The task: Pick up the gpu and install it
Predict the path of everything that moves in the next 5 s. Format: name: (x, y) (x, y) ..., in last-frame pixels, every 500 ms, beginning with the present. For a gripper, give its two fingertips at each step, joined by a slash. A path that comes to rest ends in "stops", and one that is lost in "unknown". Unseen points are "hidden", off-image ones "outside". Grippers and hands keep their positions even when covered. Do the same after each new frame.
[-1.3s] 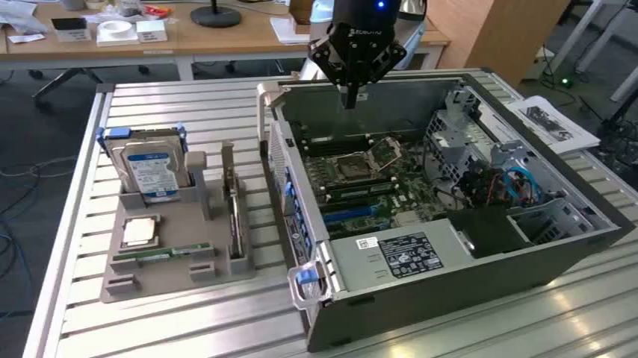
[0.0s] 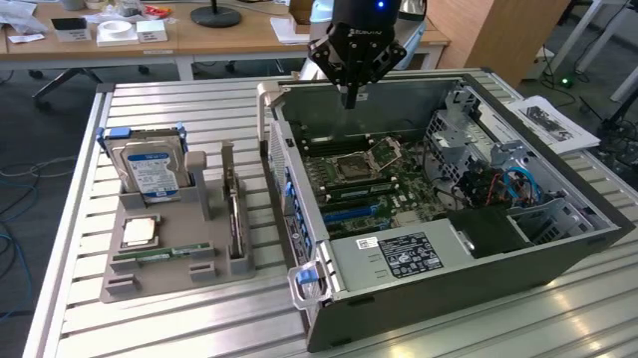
gripper: (347, 105)/(346, 105) (343, 105)/(342, 105) (334, 106)/(333, 106) (324, 107)/(323, 107) (313, 108)/(313, 108) (303, 109)/(303, 109) (294, 110)/(293, 110) (286, 111)/(286, 111) (278, 112)/(278, 112) (270, 112)/(270, 112) (268, 113)/(268, 113)

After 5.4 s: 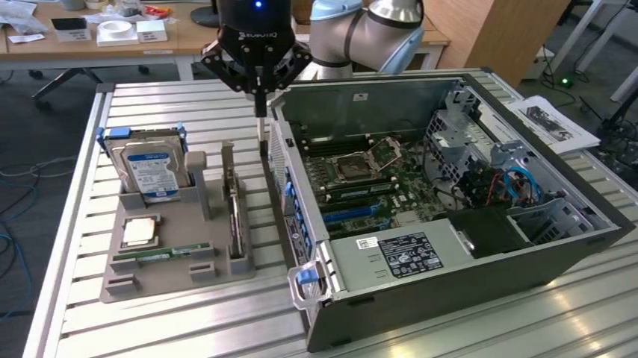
gripper: (260, 113)/(260, 113) (248, 115)/(248, 115) (238, 116)/(237, 116) (230, 117)/(230, 117) (230, 118)/(229, 118) (230, 119)/(229, 119) (230, 122)/(229, 122) (230, 126)/(229, 126) (230, 130)/(229, 130) stops

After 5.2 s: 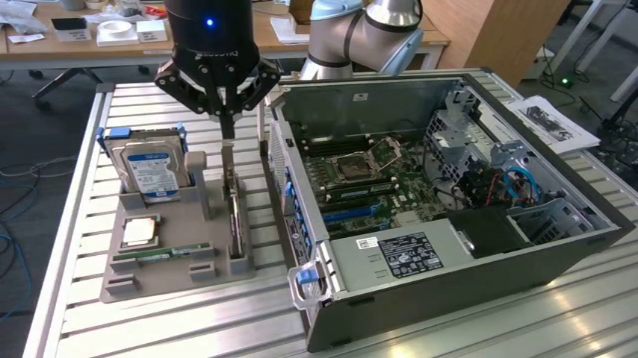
gripper: (229, 135)/(228, 135) (229, 135)/(228, 135) (229, 138)/(229, 138) (226, 141)/(226, 141) (222, 142)/(222, 142) (222, 142)/(222, 142) (222, 142)/(222, 142) (223, 142)/(221, 143) (233, 141)/(211, 143) stops

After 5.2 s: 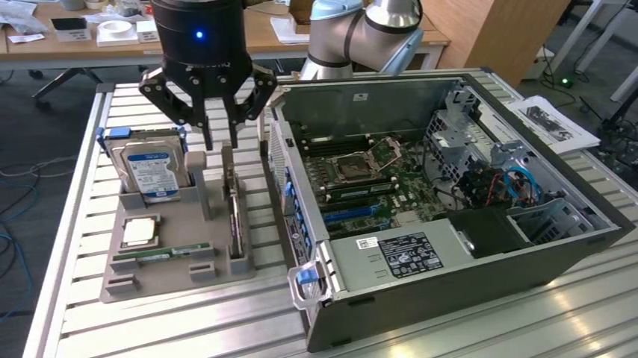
gripper: (233, 144)/(211, 146) (234, 150)/(212, 151) (234, 155)/(213, 157) (235, 160)/(214, 162) (235, 165)/(214, 167) (235, 170)/(215, 172) (235, 174)/(215, 176) (235, 174)/(215, 176) (238, 174)/(212, 176) (239, 178)/(213, 180) (239, 182)/(214, 184)

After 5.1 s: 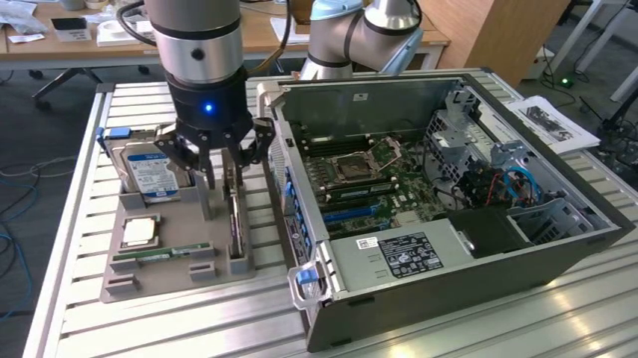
gripper: (239, 183)/(214, 185) (239, 187)/(215, 189) (240, 191)/(215, 193) (240, 195)/(216, 197) (241, 198)/(217, 201) (242, 199)/(218, 201) (243, 201)/(220, 203) (244, 204)/(220, 207) (244, 208)/(221, 211) (244, 212)/(222, 214) (245, 214)/(222, 217)

